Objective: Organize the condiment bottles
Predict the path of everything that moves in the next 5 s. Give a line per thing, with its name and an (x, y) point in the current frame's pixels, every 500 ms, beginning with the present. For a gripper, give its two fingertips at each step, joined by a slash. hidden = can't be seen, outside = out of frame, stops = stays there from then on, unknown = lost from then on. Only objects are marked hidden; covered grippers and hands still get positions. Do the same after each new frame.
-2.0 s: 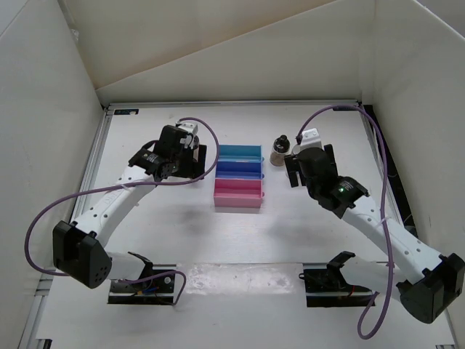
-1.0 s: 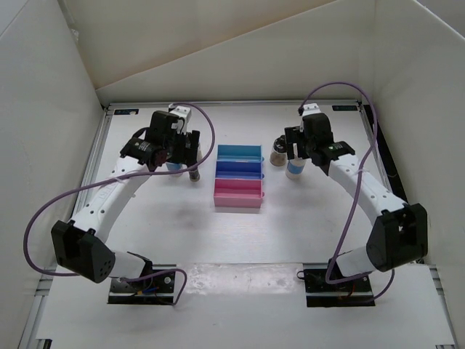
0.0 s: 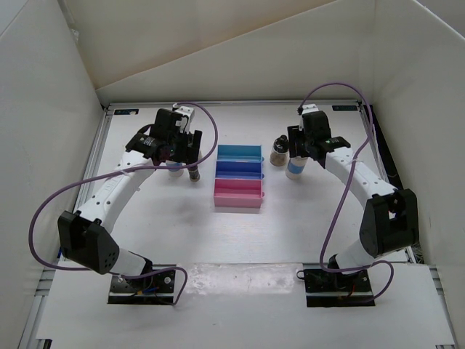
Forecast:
silver-lidded shaker with blue label: (296, 162) (295, 163) (292, 167) (268, 178) (254, 180) (249, 182) (251, 184) stops
robot's left gripper: (171, 152)/(195, 157) (171, 152)/(195, 157) (170, 151)/(194, 155) (168, 152)/(192, 156) (166, 153)/(191, 158) (166, 154)/(191, 160) (167, 155)/(191, 161) (168, 157)/(192, 162) (168, 158)/(192, 163) (168, 158)/(192, 163) (159, 149)/(183, 152)
robot's right gripper: (293, 150)/(309, 148) (290, 154)/(306, 151) (286, 156)/(302, 150) (254, 166)/(270, 157) (244, 169)/(259, 160) (239, 168)/(254, 159) (241, 172)/(255, 164) (242, 181)/(255, 172) (238, 182)/(255, 172) (235, 183)/(254, 170) (243, 174)/(263, 160)

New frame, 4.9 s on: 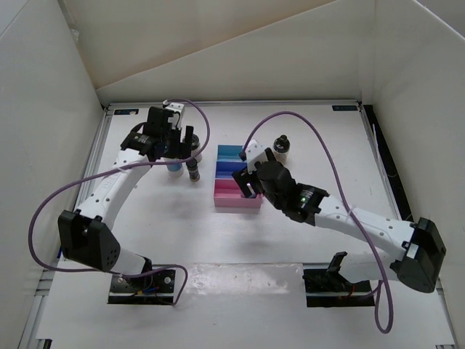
silver-lidded shaker with blue label: (173, 160) (173, 160) (173, 160) (173, 161) (171, 158) (183, 156) (213, 174) (223, 178) (225, 181) stops
robot's left gripper: (163, 149)/(187, 153) (156, 152)/(179, 153) (157, 153)/(180, 154) (163, 152)/(179, 152) (161, 151)/(177, 152) (163, 143)/(182, 147) (206, 162)/(222, 173) (215, 163)/(231, 173) (217, 170)/(233, 179) (218, 175)/(234, 184) (217, 177)/(232, 184)
robot's right gripper: (240, 177)/(260, 163) (249, 172)/(270, 158) (254, 174)/(275, 160) (254, 175)/(274, 162) (253, 178)/(272, 165) (252, 182)/(271, 168) (260, 182)/(281, 169) (268, 180)/(290, 168) (271, 180)/(292, 169) (273, 181)/(294, 171) (275, 181)/(296, 170)

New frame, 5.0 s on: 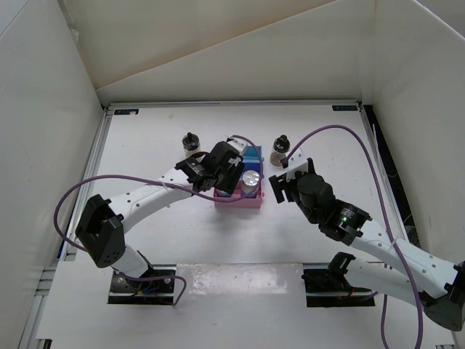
black-capped jar of brown spice: (280, 151) (280, 151) (280, 151) (280, 151) (280, 151) (280, 151) (280, 151) (277, 154) (270, 149) (263, 147) (254, 159)
robot's left gripper: (217, 176)/(232, 184) (218, 175)/(237, 184) (223, 167)/(243, 177) (222, 152)/(243, 162) (206, 142)/(228, 151) (204, 141)/(226, 149) (204, 142)/(226, 149) (204, 143)/(225, 151) (202, 145)/(223, 152) (198, 144)/(220, 152) (196, 147)/(218, 154)
robot's right gripper: (274, 181)/(295, 170) (274, 181)/(295, 170) (285, 170)/(307, 161) (278, 155)/(298, 148) (273, 146)/(292, 139) (275, 141)/(290, 136) (278, 140)/(288, 137) (276, 140)/(281, 138) (268, 137)/(273, 134) (260, 135)/(266, 131) (252, 152)/(257, 148)

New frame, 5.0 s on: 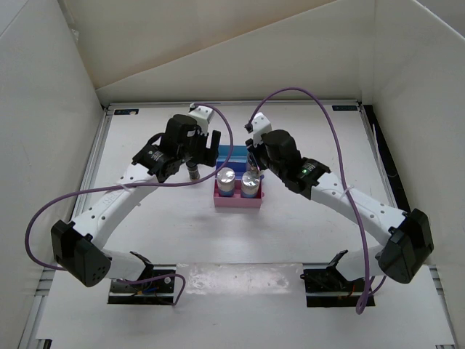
black-capped jar of brown spice: (254, 159) (250, 161) (248, 163) (248, 164) (246, 166) stops
robot's left gripper: (195, 146)/(217, 154) (191, 146)/(213, 153) (189, 147)/(210, 152) (188, 151)/(209, 156) (186, 154)/(207, 158) (186, 154)/(207, 157) (187, 155)/(208, 158) (187, 161)/(207, 164) (182, 143)/(202, 144) (182, 133)/(202, 134) (184, 136)/(199, 137)
robot's right gripper: (252, 152)/(257, 149) (247, 155)/(252, 152) (245, 156)/(250, 153) (244, 158)/(249, 155) (241, 161)/(246, 158) (239, 162)/(245, 158) (234, 163)/(248, 154) (243, 151)/(259, 141) (256, 152)/(272, 142) (268, 155)/(282, 148) (272, 157)/(284, 151)

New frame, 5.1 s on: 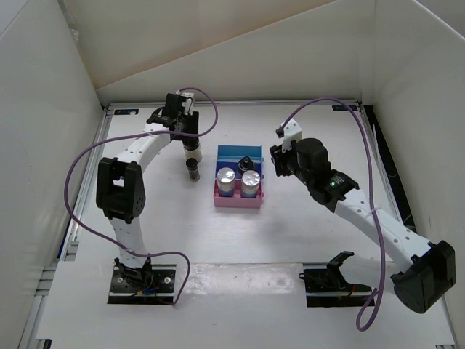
black-capped jar of white powder: (193, 148) (188, 152) (192, 139) (223, 151) (227, 156) (227, 162) (227, 163) stops
robot's left gripper: (184, 137)/(197, 138) (185, 140)/(188, 140) (188, 128)/(191, 129) (223, 138)/(225, 139) (228, 143)/(231, 144) (228, 151)/(231, 152) (228, 151)/(231, 152) (228, 154)/(231, 155) (229, 157)/(231, 158) (228, 159)/(230, 160) (221, 157)/(238, 163)
robot's right gripper: (272, 158)/(284, 152) (270, 160)/(280, 154) (265, 168)/(276, 162) (272, 168)/(283, 162) (278, 169)/(289, 163) (280, 170)/(291, 164) (283, 170)/(294, 164) stops

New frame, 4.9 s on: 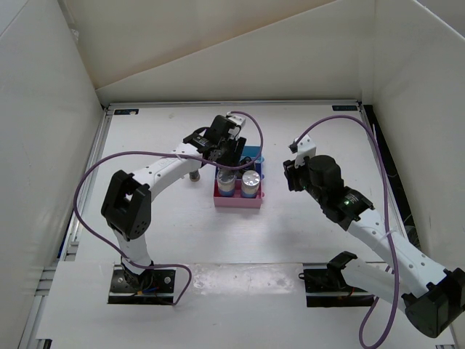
small dark pepper bottle: (193, 169) (193, 169) (193, 169) (193, 169) (193, 169) (193, 169) (193, 169) (198, 140) (227, 129) (232, 138) (232, 144)
robot's left gripper: (222, 157)/(238, 163) (220, 152)/(238, 159) (193, 136)/(214, 142) (179, 159)/(200, 163) (181, 163)/(201, 166) (182, 164)/(201, 167) (188, 162)/(199, 164) (192, 134)/(203, 135) (223, 121)/(233, 125) (229, 132)/(240, 136) (229, 139)/(239, 142)
robot's right gripper: (285, 172)/(296, 167) (283, 173)/(293, 168) (276, 178)/(287, 172) (275, 182)/(287, 174) (282, 177)/(288, 174) (280, 178)/(294, 171) (281, 177)/(294, 170) (280, 178)/(293, 171) (287, 175)/(300, 168) (293, 174)/(307, 168) (293, 176)/(307, 170)

